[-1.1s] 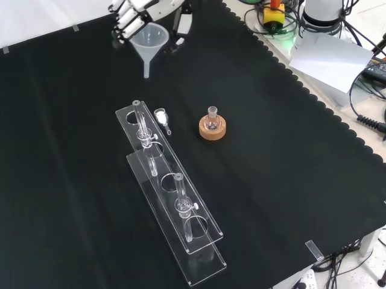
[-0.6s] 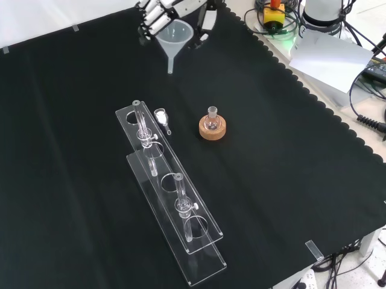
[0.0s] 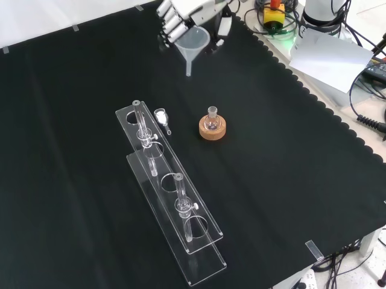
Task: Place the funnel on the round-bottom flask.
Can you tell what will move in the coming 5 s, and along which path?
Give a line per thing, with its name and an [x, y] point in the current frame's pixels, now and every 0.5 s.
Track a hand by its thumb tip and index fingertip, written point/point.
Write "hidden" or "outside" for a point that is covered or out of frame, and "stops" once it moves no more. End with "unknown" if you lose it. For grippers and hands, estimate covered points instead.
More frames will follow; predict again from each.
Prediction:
translucent plastic funnel: [191, 46] [204, 58] [210, 63] [214, 69] [215, 71] [214, 76] [213, 80] [213, 84] [212, 89] stops
white five-fingered robot hand: [210, 51]/[169, 48] [223, 63]/[184, 60] [229, 67]/[190, 65] [232, 73]/[193, 72] [232, 76]/[194, 75] [231, 81]/[194, 80] [230, 85]/[193, 85] [229, 89]/[193, 89] [229, 93]/[193, 94] stops

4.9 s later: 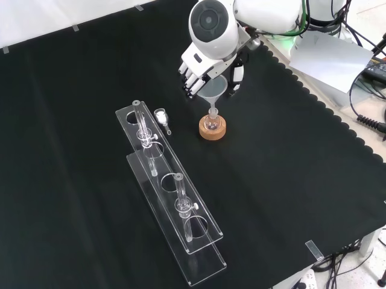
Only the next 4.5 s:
translucent plastic funnel: [212, 92] [211, 90] [209, 90] [210, 92] [212, 93] [211, 93] [209, 96] stops
white five-fingered robot hand: [229, 95]/[192, 97] [227, 94]/[191, 96] [225, 93]/[189, 95] [227, 95]/[191, 97] [228, 97]/[192, 99] [229, 96]/[191, 98] [231, 96]/[187, 99] [232, 94]/[184, 95] [229, 87]/[180, 86] [221, 72]/[172, 68]

